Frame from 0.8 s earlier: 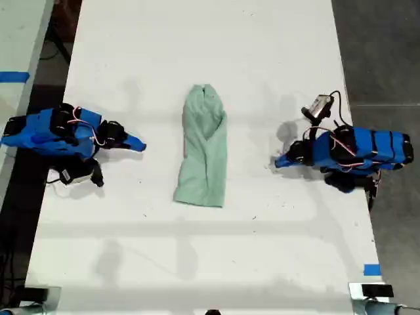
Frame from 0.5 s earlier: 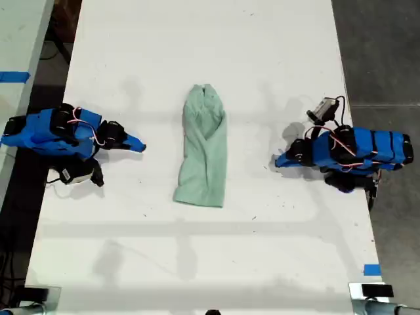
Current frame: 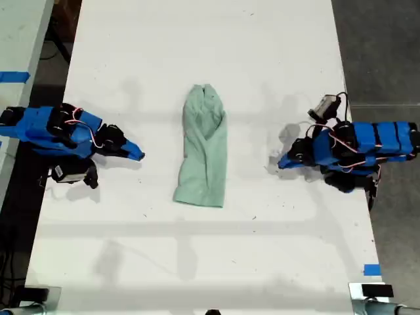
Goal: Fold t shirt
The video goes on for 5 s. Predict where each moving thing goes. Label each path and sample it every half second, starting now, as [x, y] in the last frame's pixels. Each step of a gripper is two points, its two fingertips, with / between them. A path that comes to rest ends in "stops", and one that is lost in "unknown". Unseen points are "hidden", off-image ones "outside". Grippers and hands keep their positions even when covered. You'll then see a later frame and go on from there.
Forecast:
green t-shirt: [203, 149] [203, 149] [202, 149] [201, 149] [202, 136] [202, 124] [201, 116] stops
robot's left gripper: [143, 157]/[143, 157] [176, 191]/[188, 193] [185, 197]/[187, 198] [186, 197]/[187, 198] [188, 195]/[188, 196] [195, 116]/[196, 116] [174, 87]/[187, 83] [153, 67]/[154, 67] [138, 140]/[139, 140] [144, 153]/[144, 153] [144, 153]/[144, 153]
robot's right gripper: [280, 165]/[281, 165] [231, 186]/[242, 187] [221, 192]/[232, 192] [216, 195]/[224, 195] [219, 190]/[221, 190] [218, 107]/[219, 108] [238, 79]/[250, 85] [267, 82]/[270, 82] [287, 141]/[289, 142] [283, 161]/[283, 161] [283, 161]/[283, 161]

